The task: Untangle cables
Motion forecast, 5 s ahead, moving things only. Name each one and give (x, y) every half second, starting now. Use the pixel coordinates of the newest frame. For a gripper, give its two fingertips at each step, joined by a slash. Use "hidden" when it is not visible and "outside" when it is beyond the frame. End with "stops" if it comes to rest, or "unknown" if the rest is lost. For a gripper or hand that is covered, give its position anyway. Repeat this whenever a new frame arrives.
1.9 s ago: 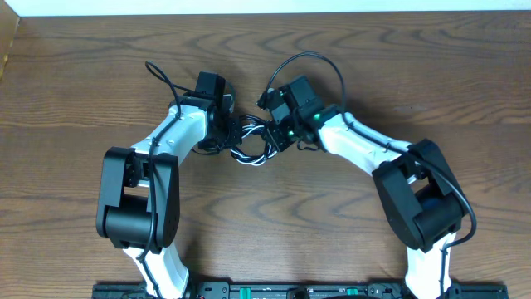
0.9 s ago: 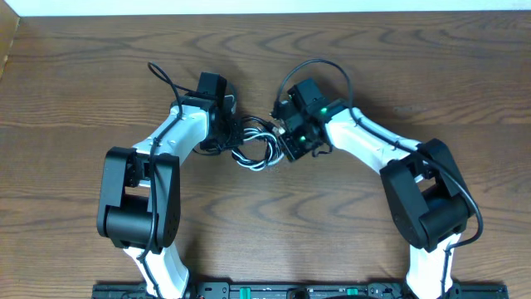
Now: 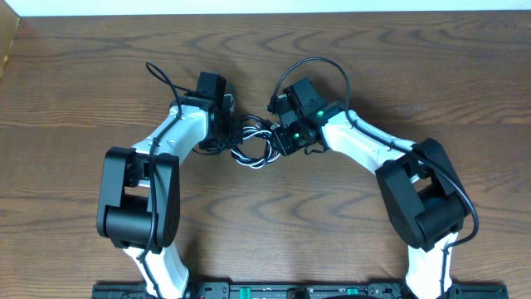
black cable: (254, 139) (251, 139) (248, 142) (242, 137) (236, 131) (238, 130) (249, 125) (255, 122) stops
white cable: (256, 148) (252, 149) (251, 153) (244, 147) (237, 140) (241, 138) (248, 134) stops
robot's left gripper: (235, 143)/(236, 143) (234, 142)/(236, 142) (234, 141)/(235, 141) (217, 137)/(218, 136) (217, 137)/(218, 136) (217, 137)/(219, 136) (234, 127)/(235, 127) (236, 120)/(237, 120) stops
robot's right gripper: (272, 145)/(279, 142) (268, 150)/(268, 150) (266, 165)/(266, 165) (264, 172)/(264, 172) (267, 158)/(280, 155) (285, 136)/(290, 136) (288, 138)/(288, 138) (277, 130)/(285, 130) (291, 117)/(296, 121) (267, 140)/(275, 142) (265, 161)/(277, 162)

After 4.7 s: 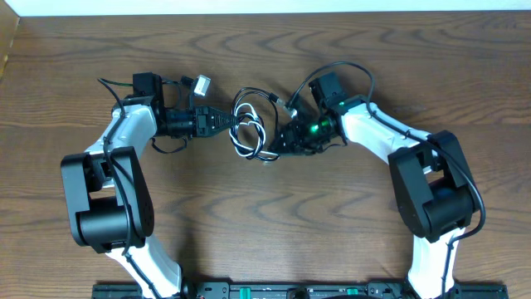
black cable: (255, 123) (255, 124) (255, 126) (256, 127) (253, 126) (261, 130) (259, 128) (262, 131) (258, 138) (252, 145) (247, 152)
white cable: (250, 132) (249, 133) (248, 134) (247, 135) (246, 135) (254, 136) (254, 136) (256, 140) (252, 147) (247, 155) (241, 163)
robot's left gripper: (236, 120)/(237, 120) (236, 120)/(237, 120) (236, 120)/(237, 120) (236, 120)/(237, 120) (234, 120)/(235, 120) (243, 122)/(244, 122) (244, 122)/(244, 122) (239, 122)/(246, 122) stops
robot's right gripper: (271, 152)/(281, 153) (258, 169)/(271, 168) (271, 155)/(284, 156) (288, 133)/(296, 138) (279, 133)/(281, 134) (264, 139)/(266, 138) (264, 137)/(264, 137) (263, 140)/(263, 140) (261, 144)/(261, 144) (256, 149)/(256, 149) (246, 160)/(246, 160)

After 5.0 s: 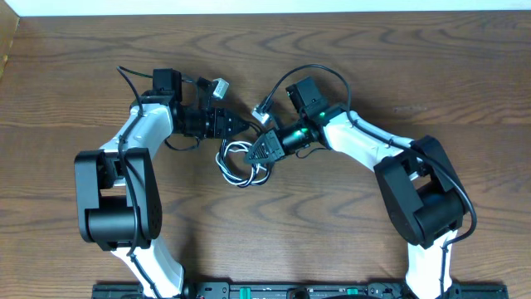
black cable: (247, 152) (250, 150) (254, 149) (258, 146) (265, 138) (266, 133) (266, 133) (265, 133) (253, 131) (234, 131) (236, 130)
white cable: (241, 163) (245, 162) (249, 161) (253, 159) (266, 151) (270, 145) (272, 144) (271, 143) (262, 142) (244, 144) (245, 142)
robot's left gripper: (242, 125)/(249, 125) (236, 127)/(239, 126) (239, 126)/(239, 126) (245, 124)/(246, 124) (246, 125)/(246, 125) (246, 126)/(247, 126) (246, 126)/(247, 126) (246, 125)/(247, 125) (218, 131)/(219, 130) (207, 132)/(208, 131) (210, 128)/(211, 127)
robot's right gripper: (246, 160)/(246, 160) (246, 161)/(246, 161) (251, 161)/(251, 161) (256, 152)/(256, 152) (268, 139)/(268, 139) (274, 129)/(274, 129) (279, 118)/(279, 118) (276, 131)/(292, 137) (272, 142)/(291, 148) (257, 147)/(274, 151) (260, 148)/(278, 154)

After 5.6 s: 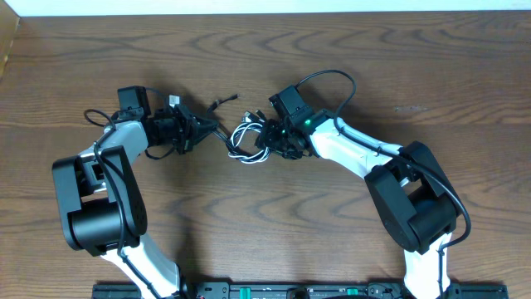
white cable: (249, 140) (249, 140) (244, 142) (239, 145) (239, 144) (240, 142) (244, 137) (247, 132) (247, 135) (247, 139) (246, 140)
robot's left gripper: (217, 124)/(217, 123) (221, 122)/(222, 121) (222, 122)/(222, 121) (222, 122)/(222, 121) (224, 117)/(224, 116) (248, 119)/(248, 119) (252, 120)/(252, 119) (252, 122)/(255, 120) (243, 121)/(251, 116) (224, 123)/(236, 114) (227, 122)/(235, 117)
robot's right gripper: (257, 143)/(274, 150) (249, 147)/(267, 156) (250, 150)/(262, 157) (253, 158)/(253, 158) (254, 153)/(254, 153) (252, 147)/(252, 147) (261, 130)/(261, 130) (259, 127)/(259, 127) (259, 131)/(259, 131) (261, 136)/(261, 136) (261, 136)/(261, 136)

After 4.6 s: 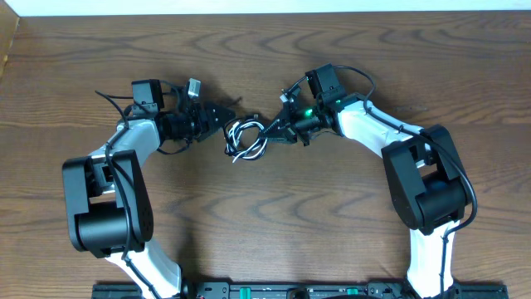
black cable: (242, 132) (244, 132) (248, 133) (253, 132) (251, 133) (245, 137) (243, 140) (250, 136) (257, 133) stops
white cable: (246, 140) (246, 140) (248, 139) (252, 137) (250, 137) (244, 142) (243, 144) (248, 140) (254, 138) stops
robot's left gripper: (226, 122)/(234, 115) (230, 123)/(238, 118) (238, 126)/(238, 125) (250, 130)/(254, 128) (236, 128)/(248, 121) (230, 126)/(236, 123) (232, 127)/(233, 126) (227, 126)/(228, 126) (240, 135)/(254, 138) (251, 139)/(262, 145) (257, 142)/(266, 148)
robot's right gripper: (261, 136)/(261, 136) (261, 136)/(261, 136) (261, 134)/(261, 134) (263, 121)/(263, 121) (261, 123)/(261, 123) (252, 131)/(252, 131) (252, 132)/(252, 132) (260, 127)/(260, 127) (267, 124)/(267, 124) stops

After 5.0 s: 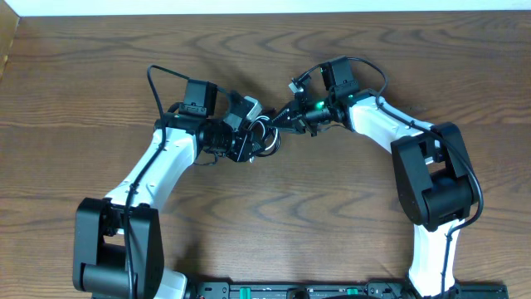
black cable: (261, 133) (261, 132) (259, 130) (256, 130) (252, 129) (246, 123) (246, 123) (245, 123) (244, 123) (252, 129) (268, 138)
white cable: (258, 137) (258, 136) (256, 135) (255, 135) (252, 134) (246, 129) (246, 129) (247, 131) (245, 132) (253, 135) (267, 138)
robot's left gripper: (257, 142)/(266, 148) (256, 139)/(264, 144) (254, 138)/(262, 142) (258, 141)/(259, 141) (256, 139)/(257, 139) (249, 131)/(251, 131) (249, 131)/(250, 131) (249, 131)/(251, 131) (249, 131)/(251, 131) (246, 130)/(247, 130) (240, 129)/(242, 129)
robot's right gripper: (268, 125)/(268, 125) (268, 125)/(268, 125) (268, 125)/(268, 125) (269, 124)/(269, 124) (266, 118)/(274, 128) (264, 119)/(273, 128) (253, 130)/(261, 133) (257, 129)/(265, 131) (252, 134)/(258, 135) (255, 137)/(255, 137) (291, 151)/(291, 151)

